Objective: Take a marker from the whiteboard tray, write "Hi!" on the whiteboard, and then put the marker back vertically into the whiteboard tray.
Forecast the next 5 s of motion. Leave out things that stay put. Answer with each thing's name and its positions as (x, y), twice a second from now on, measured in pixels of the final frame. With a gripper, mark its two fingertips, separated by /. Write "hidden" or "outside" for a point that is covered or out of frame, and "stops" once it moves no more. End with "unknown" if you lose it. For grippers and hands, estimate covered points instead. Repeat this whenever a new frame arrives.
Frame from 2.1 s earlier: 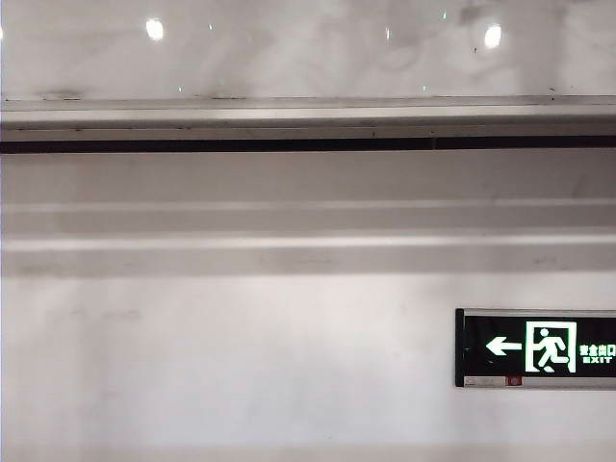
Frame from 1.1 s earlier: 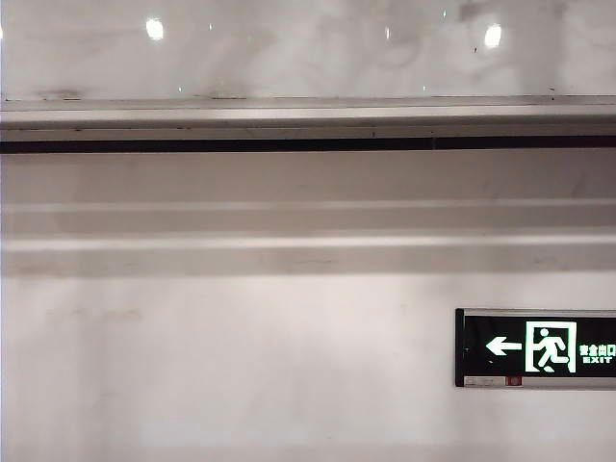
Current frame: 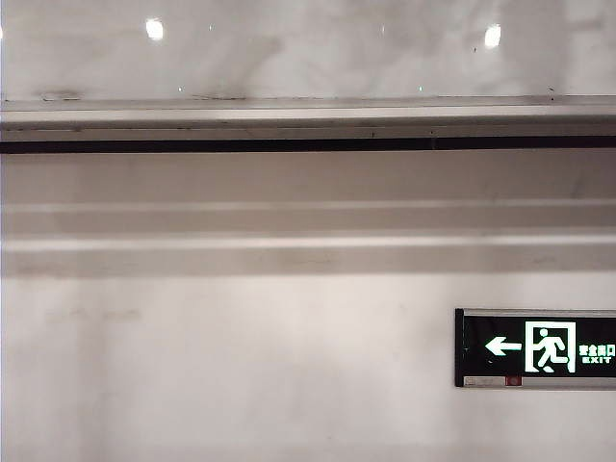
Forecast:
white marker with black ends: hidden hidden (556, 48) (546, 67) (542, 85) (538, 96) (545, 89) stops
robot's right gripper: outside outside (548, 52)/(558, 53) (529, 82)/(539, 83) (524, 105)/(534, 106) (520, 111)/(530, 112) (531, 101)/(542, 102) (530, 103)/(541, 104) (522, 109)/(532, 109) (521, 108)/(531, 109) (516, 109)/(535, 111)

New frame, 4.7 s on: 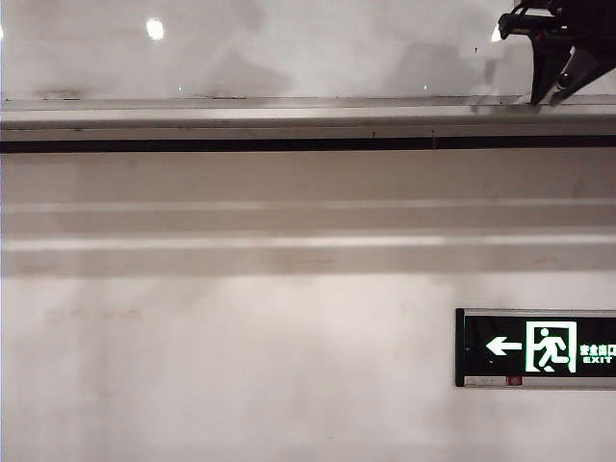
robot's right gripper: (519, 108)/(536, 110) (513, 98)/(536, 101) (514, 37)/(532, 40) outside outside outside outside stops

